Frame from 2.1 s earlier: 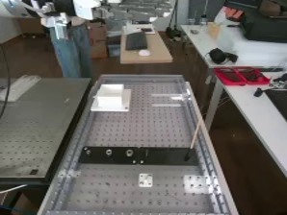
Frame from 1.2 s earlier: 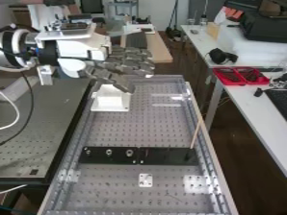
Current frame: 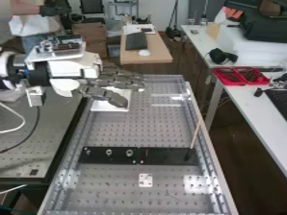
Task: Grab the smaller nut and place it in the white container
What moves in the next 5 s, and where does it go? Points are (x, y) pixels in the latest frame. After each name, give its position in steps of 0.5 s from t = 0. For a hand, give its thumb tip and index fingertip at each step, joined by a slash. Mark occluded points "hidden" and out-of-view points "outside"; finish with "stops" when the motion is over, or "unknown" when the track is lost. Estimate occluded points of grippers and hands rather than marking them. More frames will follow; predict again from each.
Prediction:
five-fingered robot hand: (126, 105)/(143, 89) (124, 125)/(138, 108) (119, 139)/(131, 121) (121, 148)/(130, 131) (119, 157)/(128, 140) (118, 157)/(127, 141) (112, 154)/(121, 138) (105, 152)/(114, 136) (99, 149)/(109, 134) (104, 149)/(113, 133) (110, 154)/(119, 139)
black-gloved human hand: (65, 10)/(72, 10) (64, 20)/(70, 21) (59, 27)/(65, 28) (60, 33)/(66, 33) (60, 36)/(67, 37) (59, 36)/(66, 37) (57, 35)/(64, 36) (55, 35)/(62, 36) (54, 34)/(61, 35) (56, 35)/(63, 36) (58, 37)/(64, 38)

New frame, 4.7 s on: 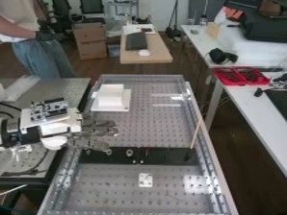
five-fingered robot hand: (109, 149)/(117, 134) (112, 157)/(121, 142) (114, 164)/(123, 149) (113, 164)/(123, 149) (113, 164)/(122, 149) (113, 164)/(123, 149) (114, 165)/(124, 150) (114, 166)/(125, 152) (115, 168)/(125, 153) (115, 169)/(126, 154) (116, 170)/(126, 155)
black-gloved human hand: (58, 36)/(65, 37) (58, 38)/(64, 39) (57, 39)/(64, 40) (57, 40)/(64, 41) (57, 40)/(64, 41) (58, 42)/(64, 43) (59, 43)/(65, 44) (59, 44)/(66, 45) (60, 45)/(66, 46) stops

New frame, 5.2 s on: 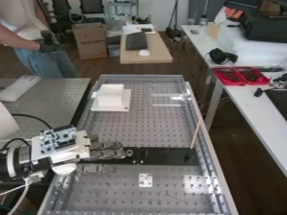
five-fingered robot hand: (116, 170)/(126, 156) (118, 167)/(128, 153) (122, 158)/(128, 143) (121, 124)/(127, 109) (123, 87)/(125, 74) (128, 83)/(132, 71) (134, 82)/(139, 72) (134, 89)/(139, 78) (134, 91)/(140, 82) (137, 87)/(143, 76) (140, 66)/(151, 51)
black-gloved human hand: (61, 46)/(67, 47) (61, 44)/(68, 45) (62, 38)/(69, 38) (65, 26)/(72, 25) (68, 20)/(74, 19) (74, 20)/(80, 19) (78, 21)/(84, 20) (79, 24)/(84, 23) (79, 24)/(85, 23) (79, 25)/(84, 24) outside

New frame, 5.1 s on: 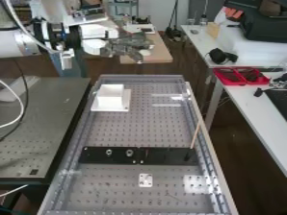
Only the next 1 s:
five-fingered robot hand: (141, 61)/(152, 46) (155, 78)/(182, 56) (163, 97)/(198, 70)

